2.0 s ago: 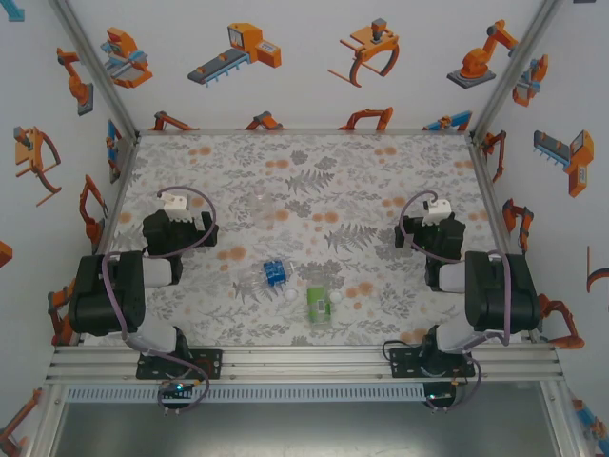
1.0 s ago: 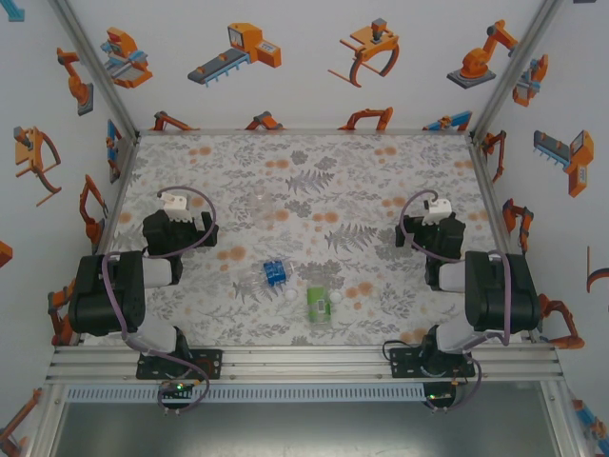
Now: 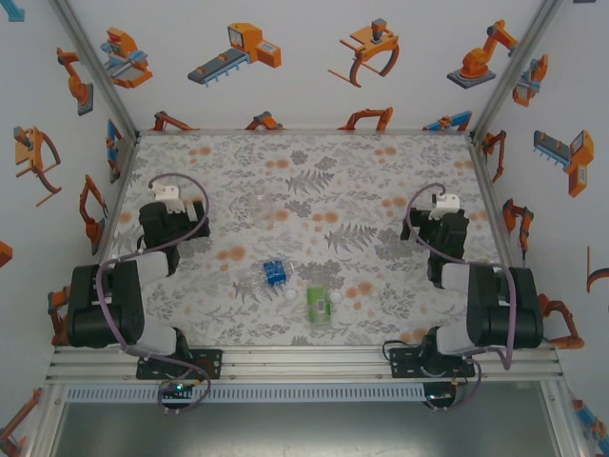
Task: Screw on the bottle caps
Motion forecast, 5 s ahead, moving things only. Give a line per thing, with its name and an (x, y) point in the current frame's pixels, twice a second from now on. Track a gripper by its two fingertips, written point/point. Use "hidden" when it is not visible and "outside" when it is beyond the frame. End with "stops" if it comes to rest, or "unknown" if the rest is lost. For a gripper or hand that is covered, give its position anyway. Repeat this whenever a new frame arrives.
clear plastic bottle: (263, 209) (263, 209) (263, 209) (263, 209) (263, 209) (263, 208) (267, 200) (288, 195) (308, 207) (313, 210) (316, 206)
robot's left gripper: (176, 209)/(206, 207) (164, 194)/(193, 185) (171, 205)/(199, 195) (172, 209)/(202, 202) (171, 210)/(201, 204) (169, 210)/(199, 204) (184, 203)/(212, 202) (234, 189)/(250, 210) (283, 194)/(286, 232) (318, 213)/(314, 243) (322, 213)/(318, 239)
robot's right gripper: (410, 209)/(441, 211) (399, 207)/(427, 206) (347, 222)/(371, 210) (302, 232)/(323, 212) (269, 210)/(288, 190) (247, 197)/(260, 181) (253, 196)/(263, 184) (276, 191)/(286, 176) (297, 209)/(302, 190) (303, 208)/(308, 188) (306, 203)/(311, 184)

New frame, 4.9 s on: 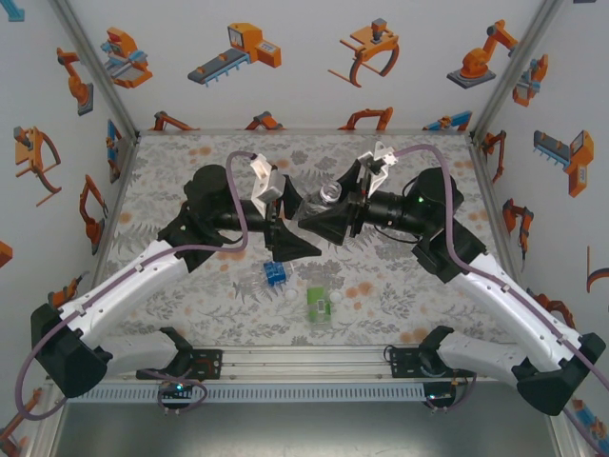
clear plastic bottle: (316, 207) (317, 206) (316, 207) (288, 189) (269, 193) (252, 202) (245, 206) stops
robot's left gripper: (322, 214)/(318, 241) (323, 211)/(319, 237) (326, 213)/(322, 236) (300, 197)/(303, 217) (260, 185)/(269, 200) (250, 201)/(260, 215) stops
robot's right gripper: (306, 203)/(312, 184) (307, 203)/(313, 184) (307, 204)/(314, 185) (315, 203)/(327, 181) (299, 235)/(314, 221) (327, 263)/(345, 258) (362, 267)/(380, 266) (367, 276)/(385, 276) (345, 278)/(360, 276) (334, 279)/(343, 278) (336, 277)/(336, 277)

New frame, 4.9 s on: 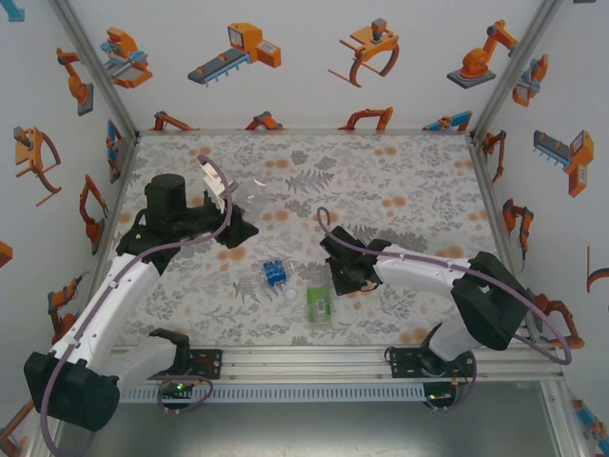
white and blue bottle cap: (336, 295) hidden hidden hidden (345, 248) stops
robot's right gripper: (336, 277)/(336, 277) (345, 255)/(345, 255) (346, 230)/(346, 230) (343, 233)/(349, 232) (337, 232)/(348, 231) (335, 233)/(347, 232) stops

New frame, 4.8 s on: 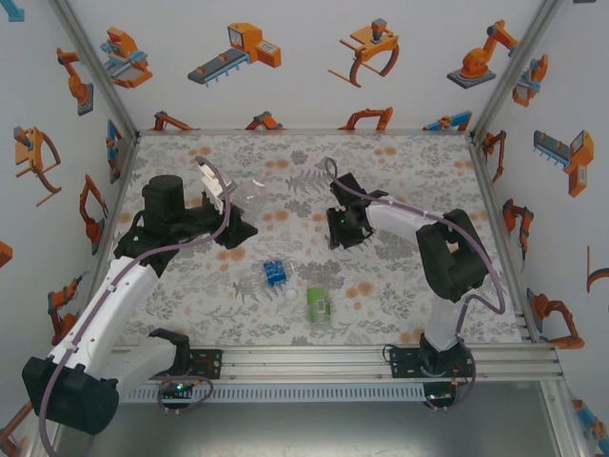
robot's right gripper: (330, 233)/(341, 233) (335, 237)/(347, 236) (332, 233)/(344, 232) (333, 233)/(344, 232) (332, 233)/(344, 232) (331, 234)/(343, 232) (331, 235)/(340, 234) (330, 234)/(334, 235) (352, 236)/(361, 241) (338, 224)/(353, 224) (334, 236)/(348, 235)

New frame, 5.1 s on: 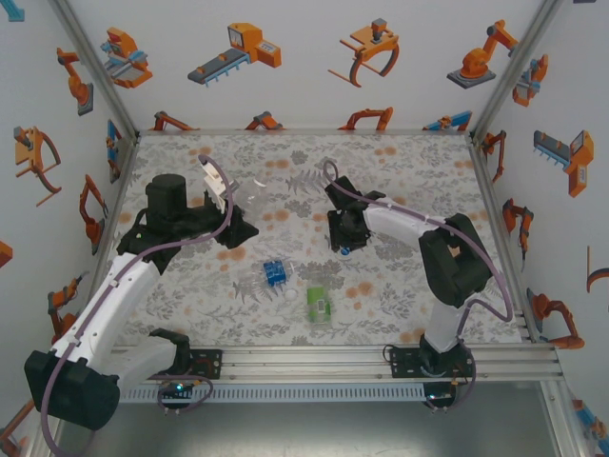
clear plastic bottle: (245, 207) (245, 207) (245, 207) (245, 207) (245, 207) (245, 207) (249, 209) (265, 228) (274, 241) (279, 251) (280, 254)
white and blue bottle cap: (345, 251) (345, 251) (344, 251) (344, 250) (344, 250) (344, 250) hidden (328, 234) (325, 237) (321, 246) (320, 252)
robot's left gripper: (248, 203)/(259, 217) (248, 203)/(259, 217) (248, 203)/(259, 217) (248, 203)/(259, 217) (248, 203)/(259, 217) (248, 203)/(259, 217) (250, 204)/(261, 218) (271, 222)/(278, 240) (281, 238)/(284, 260) (287, 250)/(287, 274) (289, 251)/(287, 275)
robot's right gripper: (334, 236)/(347, 235) (335, 237)/(347, 236) (334, 235)/(346, 235) (334, 237)/(346, 236) (334, 237)/(346, 236) (334, 236)/(346, 235) (335, 230)/(345, 229) (325, 213)/(333, 207) (321, 230)/(323, 217) (322, 251)/(320, 236) (320, 260)/(317, 244)

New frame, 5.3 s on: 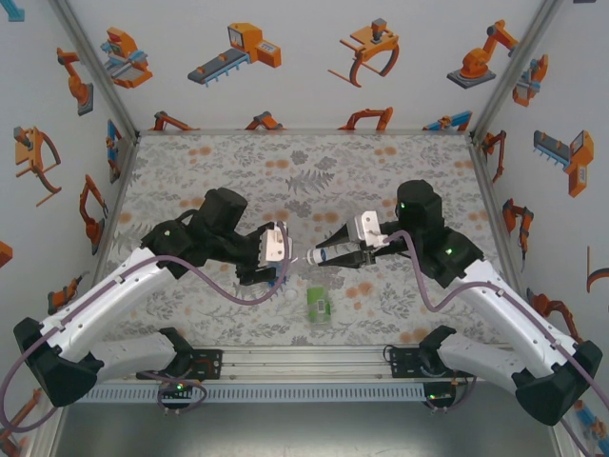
clear plastic bottle: (280, 255) (280, 255) (280, 258) (280, 263) (281, 266) (281, 261) (282, 255) (284, 252) (284, 256) (285, 264) (287, 268)
white and blue bottle cap: (319, 255) (318, 255) (317, 259) (317, 266) (316, 269) (314, 262) (315, 250) (320, 247) (320, 251) (321, 261) (322, 267)
robot's left gripper: (289, 252)/(288, 276) (289, 253)/(288, 276) (292, 259)/(290, 281) (293, 269)/(289, 291) (290, 271)/(287, 292) (289, 258)/(288, 280) (286, 247)/(288, 269) (295, 242)/(296, 264) (295, 248)/(297, 271) (298, 262)/(297, 285) (298, 267)/(297, 290)
robot's right gripper: (319, 261)/(316, 246) (317, 261)/(314, 245) (318, 269)/(314, 253) (320, 282)/(314, 267) (315, 280)/(309, 265) (308, 249)/(311, 239) (317, 231)/(322, 236) (321, 222)/(331, 231) (321, 222)/(334, 208) (322, 275)/(318, 250) (322, 278)/(318, 256)

